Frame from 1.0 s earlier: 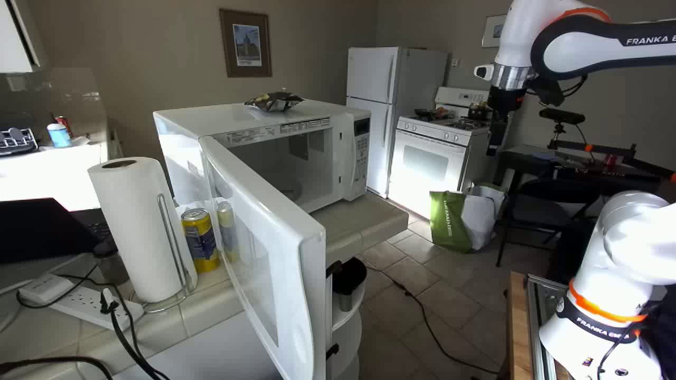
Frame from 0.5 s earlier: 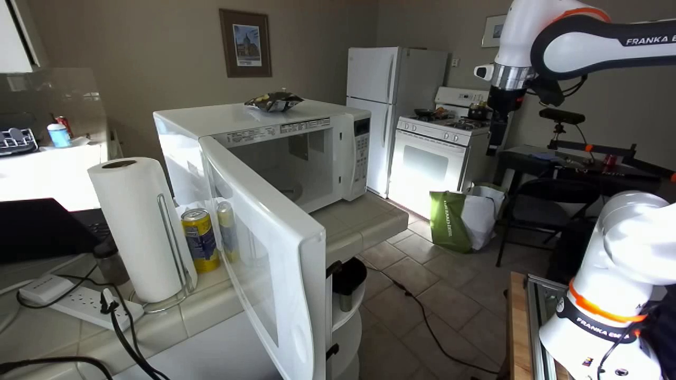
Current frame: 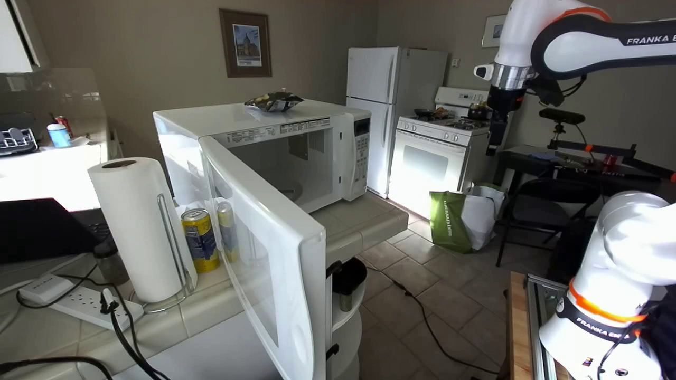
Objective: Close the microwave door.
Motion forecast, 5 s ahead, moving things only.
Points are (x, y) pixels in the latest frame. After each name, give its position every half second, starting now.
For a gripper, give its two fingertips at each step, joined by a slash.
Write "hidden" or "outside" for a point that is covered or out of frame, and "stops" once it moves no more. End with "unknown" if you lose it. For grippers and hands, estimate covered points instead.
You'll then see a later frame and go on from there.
white microwave door: (268, 261) (268, 261) (268, 261) (268, 261) (268, 261) (268, 261) (268, 261) (270, 260) (281, 254) (299, 233) (308, 213)
gripper: (489, 138)/(488, 154) (462, 118)/(468, 136) (400, 99)/(413, 123) (323, 106)/(333, 121) (270, 135)/(270, 136) (258, 188)/(258, 188) (256, 200)/(256, 200) (258, 207)/(258, 207) (283, 201)/(284, 201) (331, 183)/(331, 183) (366, 169)/(366, 169)

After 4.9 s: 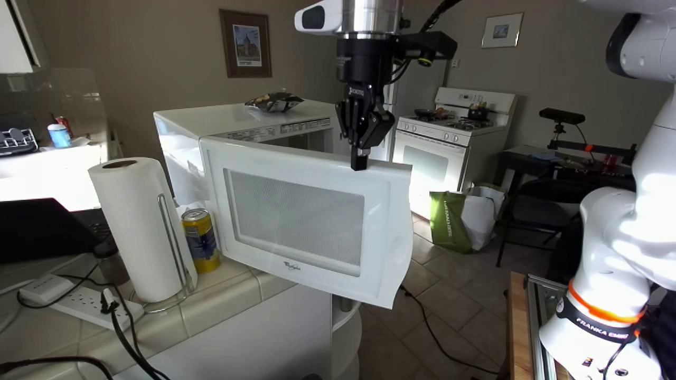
white microwave door: (308, 216) (307, 203) (303, 196) (299, 190) (292, 186) (288, 184) (284, 183) (281, 181) stops
gripper: (358, 168)/(358, 168) (382, 174)/(382, 174) (388, 156)/(389, 156) (376, 150)/(376, 150) (355, 151)/(355, 151) (354, 150)/(354, 150) (356, 142)/(356, 142) (347, 141)/(347, 141) (338, 140)/(338, 140) (341, 148)/(341, 148) (358, 167)/(356, 172)

